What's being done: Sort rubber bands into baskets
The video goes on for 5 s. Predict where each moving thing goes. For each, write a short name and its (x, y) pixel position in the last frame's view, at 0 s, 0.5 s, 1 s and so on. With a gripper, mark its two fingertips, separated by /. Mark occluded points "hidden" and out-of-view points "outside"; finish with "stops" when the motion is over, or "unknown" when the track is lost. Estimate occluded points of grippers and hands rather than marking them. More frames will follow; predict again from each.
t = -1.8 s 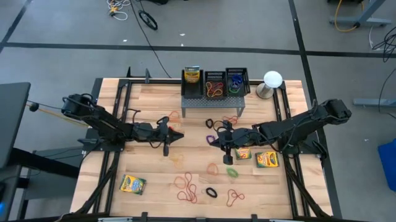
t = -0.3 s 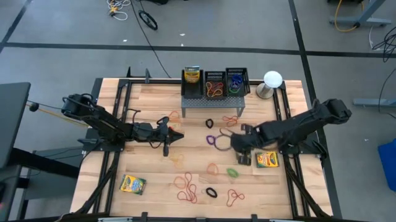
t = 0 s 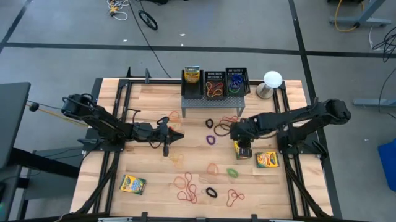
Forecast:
yellow and green crayon box: (243, 149) (243, 149) (243, 149) (243, 149) (239, 149) (232, 148) (222, 141) (215, 138) (208, 140) (204, 139) (201, 137)
robot's right gripper: (239, 146)/(239, 140) (241, 144)/(241, 139) (241, 144)/(242, 140) (242, 144)/(242, 137) (242, 143)/(242, 142) (234, 140)/(234, 139) (227, 133)/(227, 133) (222, 134)/(222, 134) (212, 138)/(212, 138) (207, 138)/(207, 138) (203, 135)/(203, 135)

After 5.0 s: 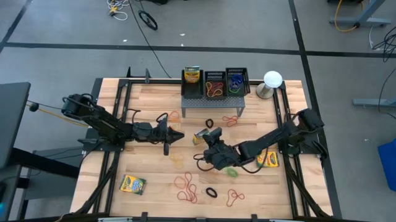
yellow and green crayon box: (201, 137) (197, 134) (194, 134) (192, 137) (192, 140) (189, 142) (192, 140) (194, 137) (193, 138) stops
robot's left gripper: (184, 135)/(184, 136) (182, 135)/(185, 142) (187, 132)/(191, 140) (188, 136)/(189, 139) (187, 139)/(188, 142) (184, 139)/(184, 142) (186, 136)/(186, 140) (187, 132)/(187, 138) (180, 133)/(181, 144) (178, 130)/(179, 142) (179, 126)/(179, 140)
robot's right gripper: (203, 135)/(203, 135) (199, 132)/(199, 132) (196, 134)/(196, 134) (195, 142)/(196, 136) (205, 150)/(208, 141) (199, 146)/(201, 137) (198, 150)/(199, 138) (198, 146)/(198, 141) (200, 146)/(200, 141) (198, 143)/(199, 139) (196, 142)/(197, 137)

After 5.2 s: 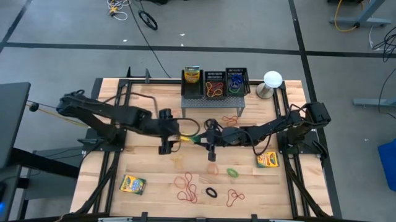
yellow and green crayon box: (190, 139) (188, 139) (188, 138) (184, 125) (182, 103) (189, 89) (193, 81) stops
robot's left gripper: (179, 127)/(179, 141) (182, 132)/(182, 146) (183, 133)/(183, 138) (178, 125)/(178, 129) (179, 94)/(179, 98) (192, 78)/(192, 82) (191, 78)/(191, 82) (192, 75)/(192, 81) (193, 71)/(193, 79) (184, 72)/(185, 79) (182, 104)/(182, 105)

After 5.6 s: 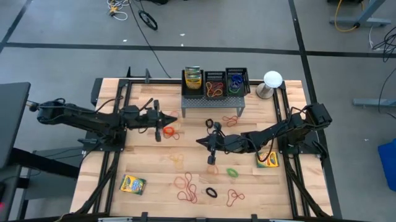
thin orange rubber band: (212, 169) (212, 169) (212, 169) (212, 169) (212, 150) (212, 120) (215, 79) (214, 83) stops
robot's right gripper: (196, 141)/(197, 140) (214, 145)/(214, 144) (216, 158)/(219, 151) (213, 168)/(214, 162) (211, 160)/(211, 160) (213, 114)/(213, 114) (218, 73)/(218, 73) (215, 76)/(219, 72) (206, 106)/(207, 106) (209, 138)/(209, 137) (210, 143)/(210, 142)

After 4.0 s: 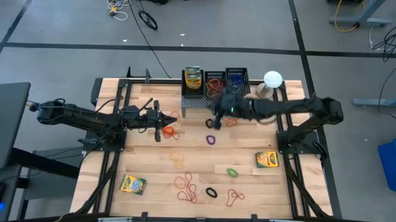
robot's right gripper: (206, 106)/(207, 106) (209, 138)/(209, 137) (210, 143)/(210, 142) (221, 155)/(221, 154) (234, 169)/(236, 163) (232, 171)/(233, 165) (228, 172)/(230, 166) (216, 188)/(217, 179) (212, 192)/(213, 185) (214, 182)/(214, 181) (220, 157)/(220, 156)

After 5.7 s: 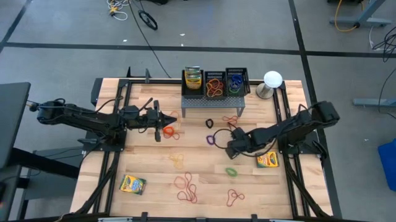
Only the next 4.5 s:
robot's right gripper: (235, 146)/(238, 144) (233, 147)/(237, 142) (235, 147)/(235, 146) (235, 155)/(235, 150) (234, 153)/(234, 152) (222, 142)/(222, 142) (232, 84)/(233, 83) (241, 84)/(242, 84) (240, 83)/(245, 79) (234, 104)/(234, 104)

